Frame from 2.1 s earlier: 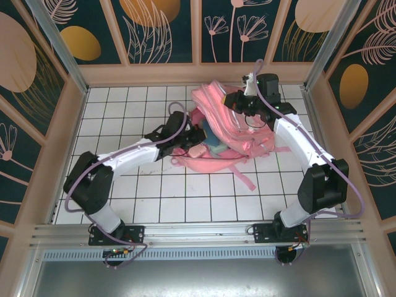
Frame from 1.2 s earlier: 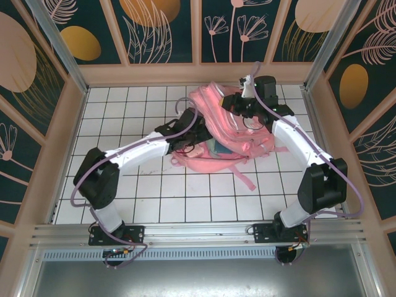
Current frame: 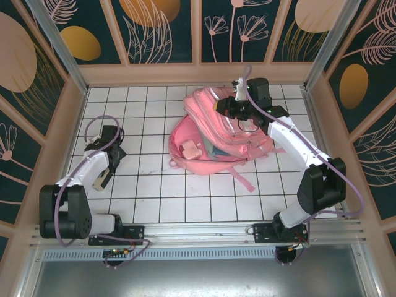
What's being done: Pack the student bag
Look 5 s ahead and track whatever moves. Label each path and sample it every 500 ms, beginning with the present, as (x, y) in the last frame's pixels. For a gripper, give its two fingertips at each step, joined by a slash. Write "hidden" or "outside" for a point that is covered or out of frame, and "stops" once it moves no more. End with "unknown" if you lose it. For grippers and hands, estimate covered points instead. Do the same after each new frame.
blue wallet: (221, 148) (221, 148) (221, 148) (221, 148) (221, 148) (221, 148) (221, 148) (223, 149) (226, 150) (229, 152) (230, 152)
light blue and cream stapler: (106, 175) (115, 172) (123, 168) (131, 165) (132, 165) (139, 156) (155, 133) (167, 126) (175, 128) (183, 130) (184, 131)
robot's left gripper: (98, 167)/(114, 155) (87, 181)/(101, 163) (115, 178)/(123, 160) (118, 158)/(126, 149) (131, 159)/(137, 156) (136, 160)/(137, 160) (148, 138)/(149, 138) (183, 119)/(184, 119) (192, 125)/(193, 126) (191, 131)/(192, 131) (182, 124)/(193, 128)

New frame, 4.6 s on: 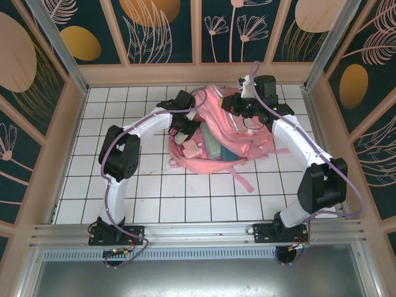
pink backpack: (222, 132) (221, 132) (219, 134) (217, 134) (210, 134) (203, 134) (200, 132) (204, 130) stops
robot's left gripper: (191, 130)/(192, 131) (180, 122)/(192, 126) (155, 117)/(171, 114) (180, 98)/(194, 96) (193, 111)/(198, 111) (175, 132)/(175, 132) (190, 151)/(190, 151) (186, 142)/(197, 136) (154, 147)/(168, 137) (161, 156)/(170, 148) (172, 151)/(174, 150)
robot's right gripper: (220, 104)/(220, 104) (220, 104)/(220, 104) (211, 114)/(217, 116) (222, 129)/(229, 132) (225, 147)/(232, 151) (226, 135)/(233, 138) (217, 111)/(223, 113) (222, 106)/(230, 109) (200, 124)/(221, 126) (195, 141)/(217, 141) (188, 158)/(206, 157)

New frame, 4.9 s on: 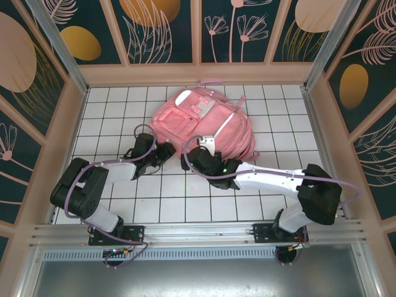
pink backpack: (203, 128) (203, 128) (203, 128) (202, 126) (202, 127) (197, 127) (193, 127) (191, 125) stops
robot's left gripper: (170, 154)/(174, 149) (173, 149)/(174, 148) (173, 149)/(174, 148) (172, 148)/(173, 148) (172, 147)/(172, 147) (160, 142)/(160, 142) (158, 141)/(158, 141) (167, 149)/(167, 149) (169, 152)/(169, 152) stops
robot's right gripper: (187, 155)/(209, 154) (182, 168)/(191, 165) (182, 167)/(190, 166) (182, 161)/(183, 161) (190, 164)/(190, 164) (214, 173)/(214, 173) (203, 166)/(205, 166) (219, 150)/(220, 150) (199, 156)/(207, 156) (187, 166)/(193, 166) (186, 162)/(190, 162)

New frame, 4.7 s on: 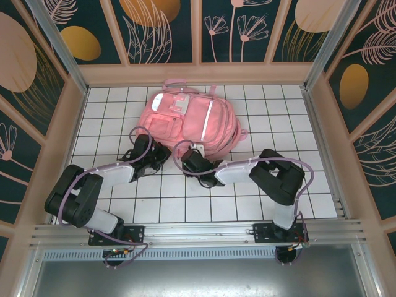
pink backpack: (189, 124) (189, 124) (183, 126) (176, 128) (171, 128) (169, 127) (168, 127) (160, 131) (152, 137) (158, 137) (170, 136)
robot's left gripper: (170, 153)/(170, 153) (170, 153)/(170, 153) (164, 151)/(164, 151) (140, 148)/(140, 148) (137, 145)/(143, 134) (174, 166)/(178, 155) (178, 170)/(182, 159) (163, 171)/(163, 170) (143, 173)/(143, 172) (133, 168)/(140, 157) (137, 156)/(144, 150)
robot's right gripper: (187, 164)/(193, 164) (188, 162)/(188, 162) (199, 162)/(199, 162) (213, 161)/(213, 161) (198, 162)/(199, 162) (196, 164)/(196, 164) (195, 165)/(196, 165) (201, 159)/(201, 159) (189, 155)/(190, 155) (208, 153)/(208, 153) (200, 172)/(201, 172)

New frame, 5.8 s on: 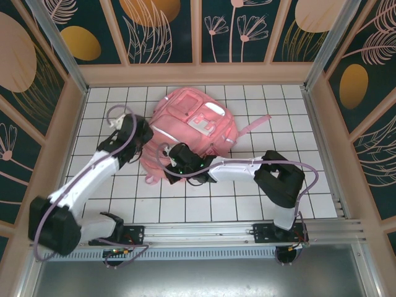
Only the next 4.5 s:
pink backpack: (188, 134) (187, 133) (188, 132) (188, 132) (188, 133) (196, 134) (202, 136) stops
robot's left gripper: (136, 138)/(145, 130) (147, 166)/(153, 155) (153, 158)/(154, 156) (152, 160)/(152, 160) (145, 160)/(145, 160) (139, 160)/(139, 159) (138, 157)/(144, 147) (124, 131)/(141, 117) (98, 142)/(120, 132) (97, 140)/(118, 132)
robot's right gripper: (167, 171)/(168, 171) (167, 170)/(167, 170) (166, 173)/(167, 173) (187, 171)/(187, 170) (217, 163)/(217, 163) (240, 153)/(240, 153) (241, 147)/(254, 150) (246, 121)/(267, 127) (277, 134)/(298, 144) (282, 135)/(302, 145)

